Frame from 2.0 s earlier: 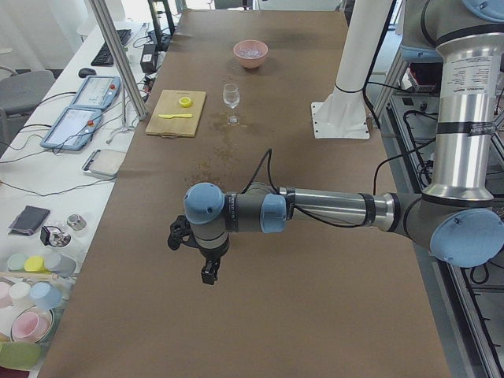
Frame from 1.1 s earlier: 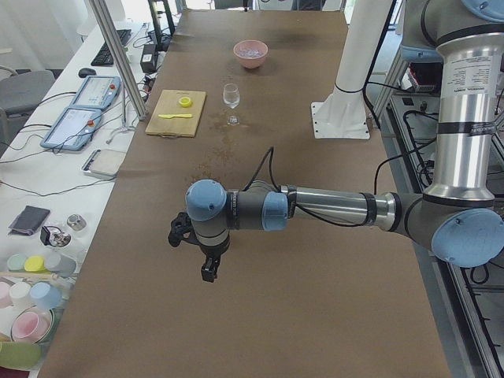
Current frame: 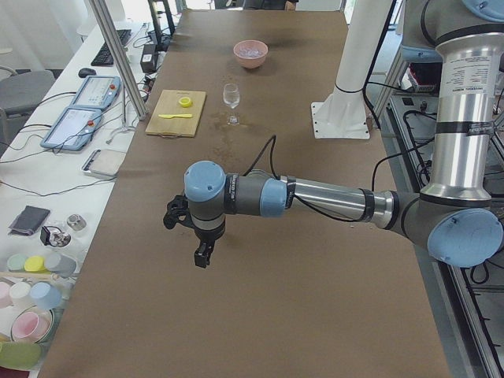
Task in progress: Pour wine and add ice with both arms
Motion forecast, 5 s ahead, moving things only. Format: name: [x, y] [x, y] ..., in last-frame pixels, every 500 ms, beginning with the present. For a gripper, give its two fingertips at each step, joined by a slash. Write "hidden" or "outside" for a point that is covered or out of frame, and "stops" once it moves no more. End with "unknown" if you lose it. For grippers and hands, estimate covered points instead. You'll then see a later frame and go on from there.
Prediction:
robot's left gripper: [206, 262]/[218, 235] [196, 258]/[211, 233] [185, 252]/[202, 228] [178, 230]/[194, 207] [178, 213]/[192, 190] [193, 192]/[201, 170] [204, 185]/[205, 164] [206, 189]/[201, 168] [207, 201]/[199, 180] [205, 210]/[198, 191] [205, 217]/[198, 198]

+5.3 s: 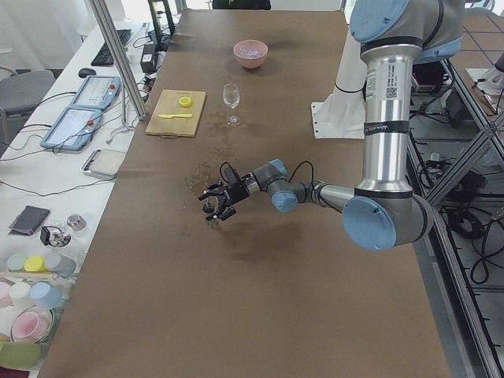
steel jigger: [210, 214] [210, 214] [210, 214] [210, 214] [210, 214] [210, 214] [210, 214] [207, 211] [203, 206] [201, 185] [199, 164]
robot's left gripper: [206, 219]/[199, 200] [207, 223]/[200, 205] [207, 223]/[200, 206] [207, 224]/[200, 207] [205, 225]/[200, 209] [202, 221]/[199, 214] [202, 222]/[200, 215] [203, 222]/[201, 216] [202, 213]/[200, 208] [199, 190]/[199, 185] [197, 162]/[197, 157]

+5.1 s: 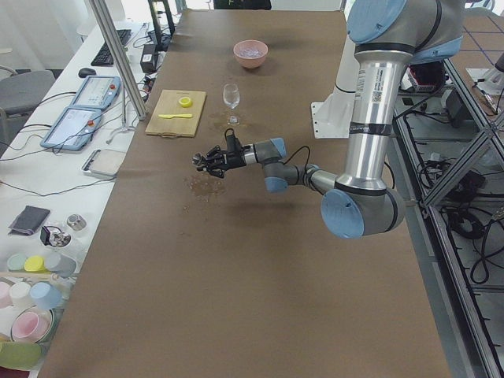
steel jigger: [199, 162] [210, 140] [220, 118] [228, 105] [234, 99] [240, 93] [239, 91] [233, 91] [234, 89] stops
robot's left gripper: [197, 159]/[197, 154] [202, 135]/[203, 130] [217, 120]/[218, 116] [231, 104]/[234, 100] [242, 94]/[245, 92] [243, 95]/[246, 92] [237, 96]/[240, 94] stops

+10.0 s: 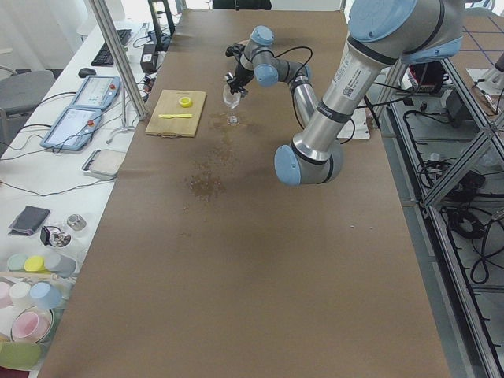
steel jigger: [231, 80] [220, 79] [209, 78] [199, 82] [189, 105] [173, 148] [172, 180] [177, 192] [183, 203] [184, 211] [185, 215]
robot's left gripper: [233, 95]/[236, 93] [218, 82]/[222, 81] [207, 83]/[210, 81] [197, 98]/[200, 96] [184, 125]/[186, 120] [172, 167]/[172, 162] [173, 195]/[171, 190] [181, 200]/[178, 197] [182, 215]/[178, 212] [183, 222]/[179, 219] [183, 227]/[180, 224]

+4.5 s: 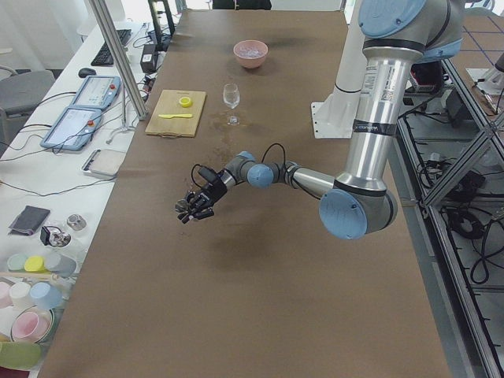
steel jigger: [184, 211] [185, 215] [190, 222] [191, 224] stops
robot's left gripper: [183, 223]/[179, 219] [184, 227]/[180, 224] [185, 233]/[180, 226] [187, 233]/[179, 224] [190, 231]/[178, 215] [187, 226]/[179, 209] [185, 228]/[180, 210] [184, 218]/[183, 199] [199, 241]/[205, 221] [219, 271]/[231, 249] [239, 291]/[247, 264]

